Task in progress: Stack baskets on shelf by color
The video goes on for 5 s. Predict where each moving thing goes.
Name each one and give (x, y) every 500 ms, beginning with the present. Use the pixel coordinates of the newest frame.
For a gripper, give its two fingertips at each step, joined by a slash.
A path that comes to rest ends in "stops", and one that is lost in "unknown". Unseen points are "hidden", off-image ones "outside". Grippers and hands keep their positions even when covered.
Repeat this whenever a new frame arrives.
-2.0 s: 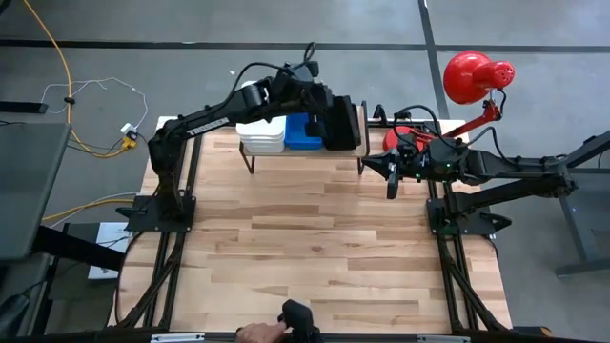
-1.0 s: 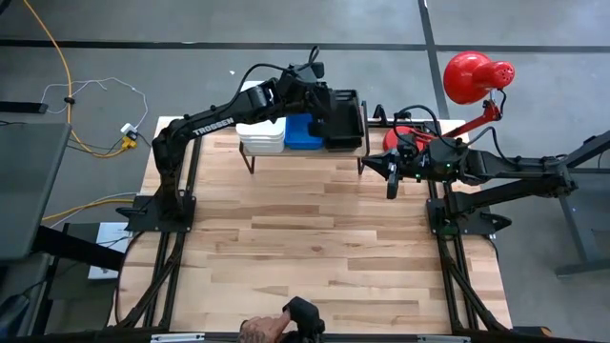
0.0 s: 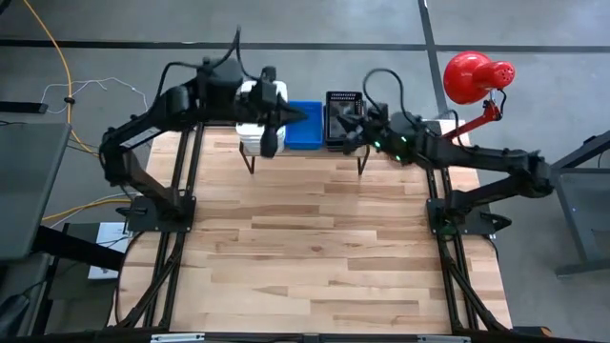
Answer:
robot's left gripper: (308, 114)/(308, 114) (282, 143)/(282, 143) (264, 147)/(264, 147) (265, 149)/(265, 149) (265, 151)/(265, 151) (267, 155)/(267, 155) (267, 155)/(267, 155) (261, 156)/(261, 156) (227, 170)/(227, 170) (229, 188)/(229, 188) (235, 194)/(235, 194)
robot's right gripper: (338, 117)/(338, 117) (334, 91)/(334, 91) (333, 99)/(333, 99) (335, 82)/(335, 82) (330, 92)/(330, 92) (341, 138)/(341, 138) (368, 136)/(368, 136) (357, 142)/(357, 142) (361, 146)/(361, 146) (353, 139)/(353, 139) (352, 158)/(352, 158)

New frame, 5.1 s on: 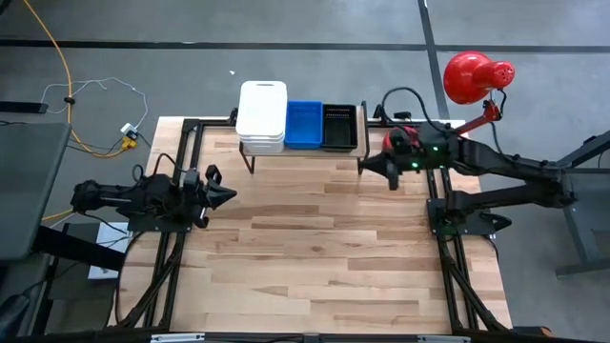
robot's right gripper: (357, 163)/(357, 163) (384, 182)/(384, 182) (388, 196)/(388, 196) (381, 203)/(381, 203) stops

